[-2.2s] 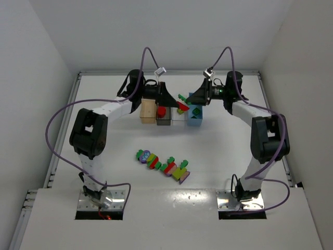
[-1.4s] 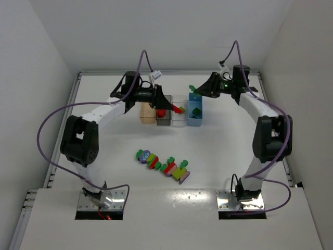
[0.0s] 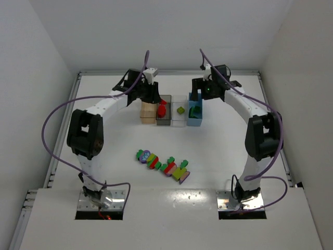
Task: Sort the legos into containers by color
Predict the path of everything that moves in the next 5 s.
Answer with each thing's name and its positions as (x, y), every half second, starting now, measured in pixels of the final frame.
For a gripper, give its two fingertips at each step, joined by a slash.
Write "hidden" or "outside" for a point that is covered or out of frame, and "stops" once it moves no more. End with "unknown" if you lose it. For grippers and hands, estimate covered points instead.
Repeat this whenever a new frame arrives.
small green lego brick: (158, 166) (158, 166) (158, 166) (158, 166) (158, 166) (158, 166) (158, 166) (158, 166) (158, 166) (159, 161) (163, 142)
red curved lego brick: (154, 162) (154, 162) (154, 162) (154, 162) (154, 162) (154, 162) (154, 162) (154, 162) (154, 163) (155, 159) (158, 142)
flat green lego plate: (151, 161) (151, 161) (151, 161) (151, 161) (151, 161) (151, 161) (151, 161) (151, 161) (151, 161) (152, 157) (155, 142)
lime green lego brick: (151, 157) (151, 157) (151, 157) (151, 157) (151, 157) (151, 157) (151, 157) (151, 157) (151, 157) (151, 154) (151, 143)
robot's left gripper: (156, 99)/(161, 100) (157, 94)/(164, 96) (157, 97)/(166, 99) (143, 92)/(152, 98) (131, 131)/(136, 142) (147, 143)/(143, 157) (153, 147)/(146, 163) (151, 148)/(143, 163) (150, 149)/(142, 164) (149, 152)/(143, 163) (146, 134)/(148, 146)
robot's right gripper: (191, 98)/(205, 96) (194, 102)/(207, 98) (190, 105)/(202, 101) (199, 147)/(200, 137) (200, 149)/(199, 138) (204, 152)/(205, 142) (210, 147)/(214, 139) (211, 143)/(216, 136) (211, 143)/(216, 136) (211, 144)/(217, 137) (203, 135)/(207, 130)

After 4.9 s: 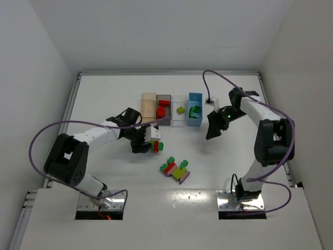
small green lego brick: (161, 146) (168, 128) (174, 128) (179, 126) (179, 126) (178, 126) (180, 127) (184, 122) (187, 117) (190, 114) (192, 118)
red curved lego brick: (156, 146) (164, 130) (169, 130) (174, 128) (174, 128) (173, 129) (175, 129) (179, 124) (183, 119) (186, 116) (188, 121)
flat green lego plate: (153, 146) (161, 131) (166, 131) (171, 129) (171, 129) (170, 130) (172, 130) (176, 125) (180, 119) (183, 117) (185, 121)
lime green lego brick: (151, 143) hidden hidden hidden hidden hidden hidden hidden hidden (163, 135) (159, 145)
robot's left gripper: (146, 141)/(146, 152) (151, 127)/(156, 138) (158, 126)/(163, 138) (162, 124)/(167, 137) (162, 124)/(167, 136) (159, 125)/(165, 137) (162, 124)/(167, 136) (163, 123)/(168, 136) (158, 132)/(163, 144) (155, 135)/(161, 146) (151, 146)/(158, 154)
robot's right gripper: (206, 139)/(211, 133) (189, 128)/(190, 128) (182, 126)/(183, 128) (180, 125)/(180, 126) (181, 125)/(181, 126) (183, 124)/(183, 126) (179, 127)/(179, 129) (178, 129)/(178, 129) (188, 119)/(188, 120) (190, 118)/(190, 118) (192, 124)/(192, 123)

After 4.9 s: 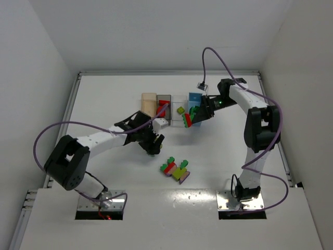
small green lego brick: (192, 118) (191, 120) (186, 122) (181, 123) (179, 122) (185, 115) (192, 108) (197, 107) (196, 113) hidden (196, 114)
red curved lego brick: (188, 120) (187, 122) (182, 124) (177, 126) (172, 128) (169, 131) (166, 133) (165, 130) (166, 130) (170, 126) (172, 124)
flat green lego plate: (185, 121) (184, 123) (179, 126) (174, 128) (170, 130) (166, 134) (164, 135) (163, 133) (164, 132) (168, 129) (170, 127)
robot's left gripper: (152, 144)/(159, 152) (150, 136)/(160, 144) (165, 129)/(168, 138) (170, 121)/(172, 129) (171, 124)/(171, 127) (166, 133)/(167, 136) (163, 130)/(165, 133) (161, 127)/(164, 131) (162, 128)/(164, 132) (167, 124)/(168, 127) (170, 120)/(171, 123)
robot's right gripper: (192, 122)/(192, 122) (191, 125)/(191, 124) (183, 124)/(182, 123) (179, 128)/(178, 127) (178, 129)/(177, 127) (187, 121)/(187, 120) (192, 107)/(195, 105) (196, 105)/(202, 103) (189, 108)/(192, 104) (181, 120)/(179, 115) (178, 128)/(175, 122)

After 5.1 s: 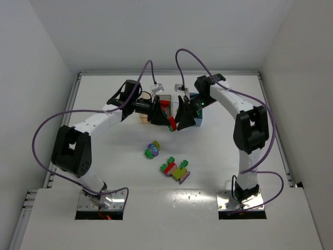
red curved lego brick: (173, 123) (173, 123) (178, 114) (179, 106) (167, 106) (165, 110) stops
flat green lego plate: (170, 126) (171, 126) (166, 134) (157, 129) (145, 117) (146, 114) (157, 109) (179, 108) (192, 108) (195, 109) (195, 109)
robot's left gripper: (170, 120)/(171, 123) (172, 121)/(172, 124) (167, 132)/(168, 135) (152, 121)/(156, 125) (140, 111)/(145, 113) (139, 111)/(144, 113) (149, 104)/(154, 106) (179, 103)/(183, 106) (191, 102)/(195, 105) (194, 99)/(200, 104) (164, 94)/(171, 101)
robot's right gripper: (177, 129)/(174, 123) (175, 127)/(174, 124) (183, 115)/(182, 113) (181, 108)/(182, 107) (165, 107)/(168, 106) (162, 111)/(169, 108) (173, 93)/(186, 90) (219, 96)/(235, 96) (229, 103)/(246, 104) (227, 105)/(243, 106) (205, 114)/(217, 108)

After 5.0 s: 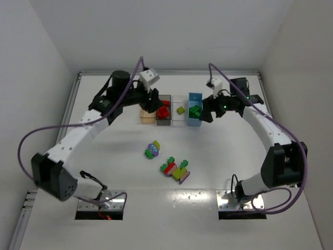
lime green lego brick: (157, 145) (157, 145) hidden hidden (158, 146) hidden hidden hidden (149, 121) hidden hidden
green leafy lego brick: (149, 154) (149, 154) (149, 154) (149, 154) (149, 154) (149, 154) (143, 136) (138, 125) (136, 120) (135, 118) (133, 115)
robot's left gripper: (157, 95)/(164, 103) (122, 120)/(131, 126) (107, 122)/(118, 126) (105, 123)/(116, 126) (104, 124)/(116, 127) (106, 124)/(117, 127) (120, 125)/(128, 127) (128, 118)/(133, 118) (131, 119)/(136, 119) (133, 119)/(135, 119) (127, 115)/(129, 115)
robot's right gripper: (199, 118)/(210, 110) (173, 146)/(168, 132) (164, 159)/(154, 145) (157, 156)/(149, 141) (155, 158)/(148, 144) (154, 156)/(149, 146) (147, 141)/(147, 130) (140, 128)/(143, 117) (138, 124)/(141, 113) (138, 123)/(141, 112) (145, 124)/(149, 113)

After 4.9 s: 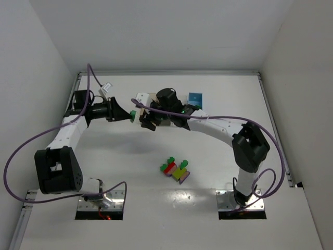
lime green lego brick: hidden hidden hidden (229, 111) (224, 109) (216, 106) (203, 98) (197, 94) (191, 91) stops
round purple flower lego: hidden hidden hidden hidden (218, 105) (211, 102) (200, 93) (195, 90) (190, 86) stops
green leafy lego brick: (133, 116) (132, 109) (175, 95) (198, 96) (195, 101) (195, 106) stops
robot's left gripper: (129, 116)/(132, 116) (127, 111)/(130, 111) (172, 94)/(174, 96) (195, 95)/(198, 96) (191, 96)/(197, 98) (188, 98)/(194, 101) (176, 97)/(183, 101) (177, 89)/(187, 90) (181, 92)/(191, 92) (183, 90)/(190, 90) (184, 92)/(189, 92)
robot's right gripper: (142, 124)/(146, 112) (167, 119)/(174, 108) (205, 113)/(216, 107) (219, 106)/(232, 104) (214, 103)/(225, 103) (210, 99)/(219, 101) (192, 85)/(201, 92) (184, 80)/(192, 87) (182, 79)/(190, 87) stops

